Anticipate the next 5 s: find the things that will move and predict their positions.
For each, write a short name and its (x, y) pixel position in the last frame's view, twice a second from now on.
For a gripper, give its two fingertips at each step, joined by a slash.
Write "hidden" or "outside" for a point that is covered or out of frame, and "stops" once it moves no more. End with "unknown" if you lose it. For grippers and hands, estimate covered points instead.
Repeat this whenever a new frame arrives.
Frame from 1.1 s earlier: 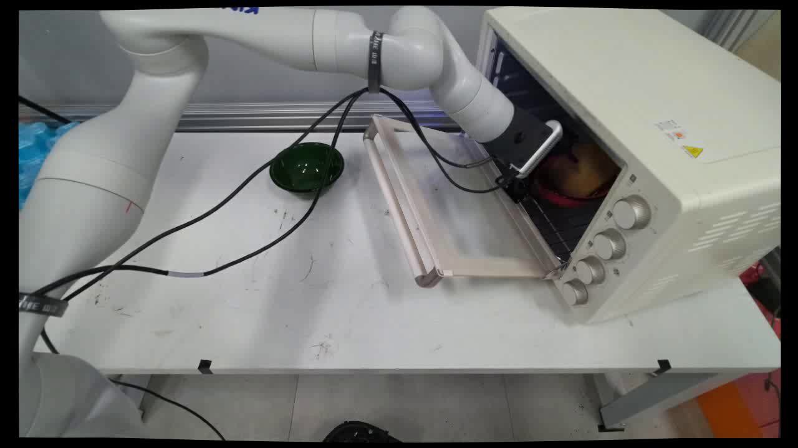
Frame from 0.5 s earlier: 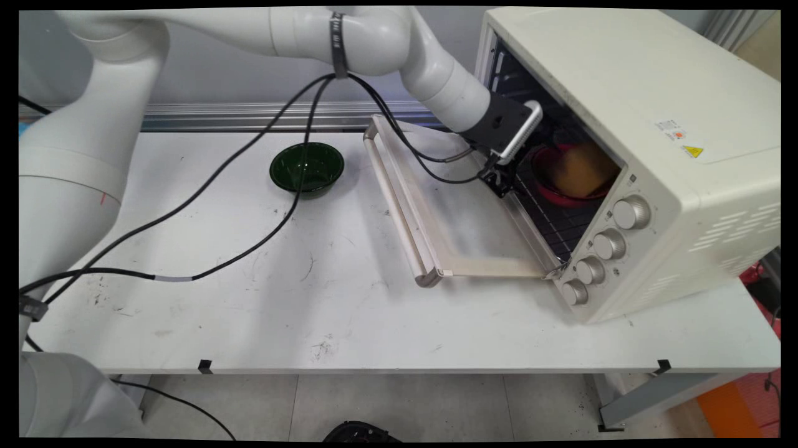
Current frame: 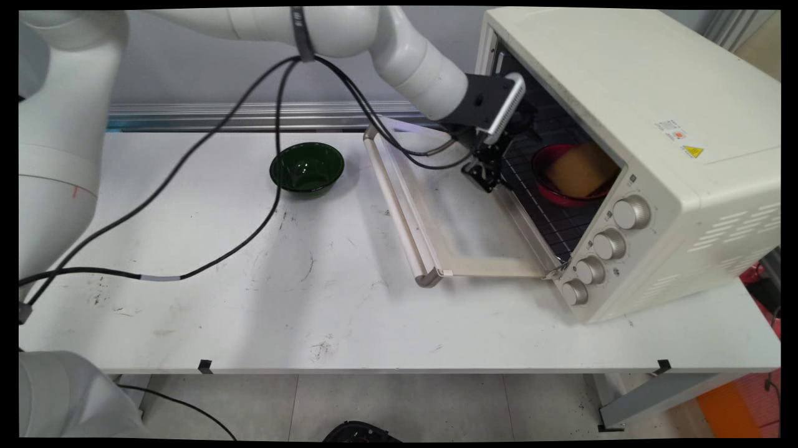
black two-finger gripper: (512, 190)/(539, 138) (481, 182)/(502, 128) (435, 182)/(448, 131) (389, 185)/(394, 136) (350, 192)/(353, 145) (329, 200)/(332, 154) (327, 215)/(328, 168) (344, 226)/(340, 183) (365, 232)/(359, 195) (382, 232)/(375, 199) (392, 223)/(384, 192)

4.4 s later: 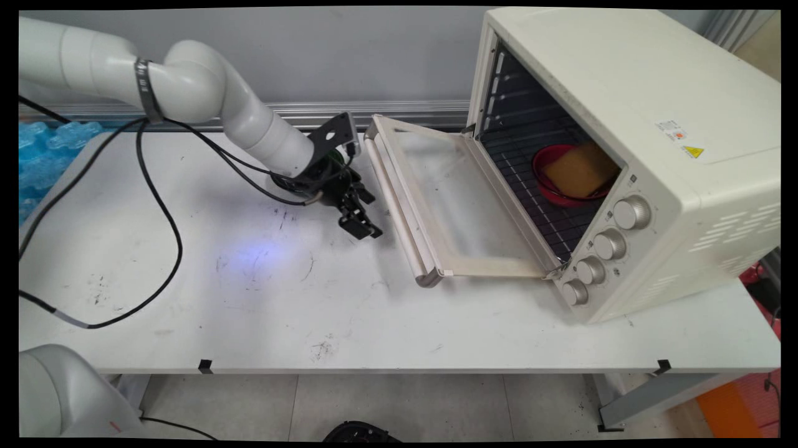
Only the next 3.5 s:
oven door with glass window: (454, 198) (454, 198) (454, 198) (454, 196) (458, 190) (467, 181) (477, 173) (486, 164)
black two-finger gripper: (380, 234)/(373, 200) (390, 225)/(382, 194) (399, 217)/(391, 187) (404, 206)/(396, 178) (410, 193)/(401, 167) (424, 175)/(415, 150) (437, 156)/(428, 134) (450, 139)/(440, 118)

